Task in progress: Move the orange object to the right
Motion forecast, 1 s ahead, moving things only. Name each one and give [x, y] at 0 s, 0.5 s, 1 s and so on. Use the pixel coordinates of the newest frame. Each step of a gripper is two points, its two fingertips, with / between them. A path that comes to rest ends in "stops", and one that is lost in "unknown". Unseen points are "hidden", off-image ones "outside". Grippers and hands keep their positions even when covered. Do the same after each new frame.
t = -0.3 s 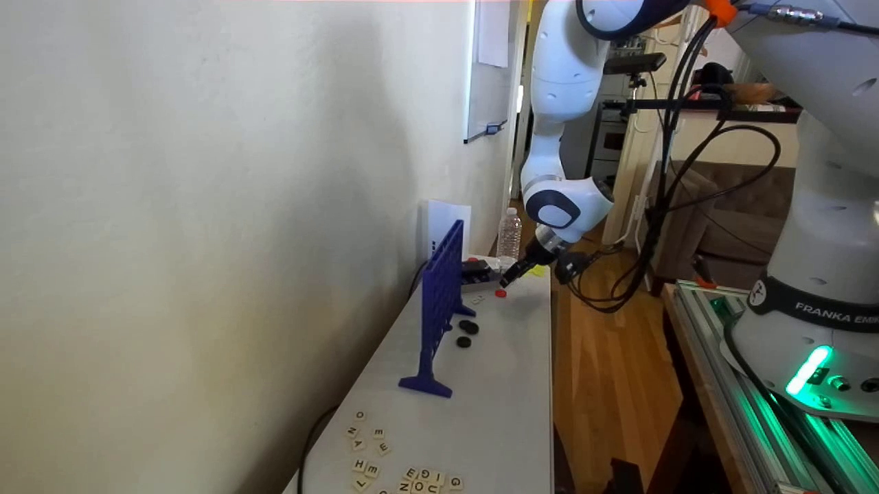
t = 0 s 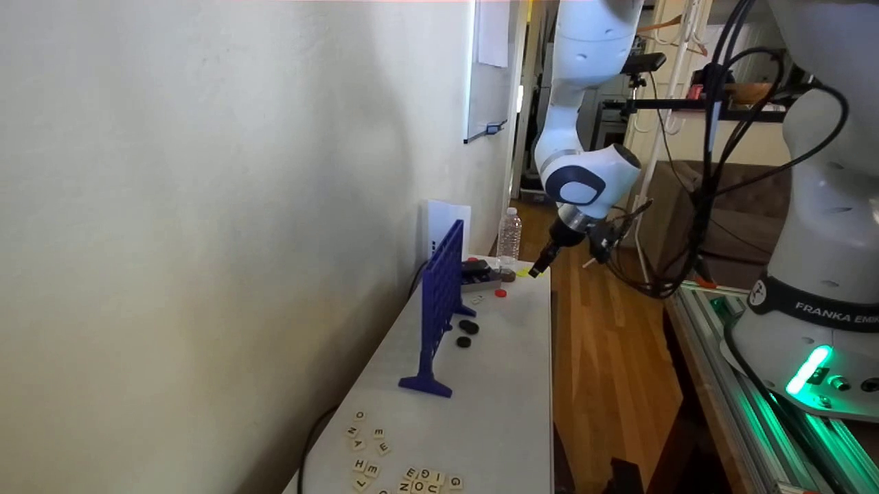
gripper: [544, 257]/[533, 274] [580, 243]/[582, 266] [572, 228]/[570, 247]

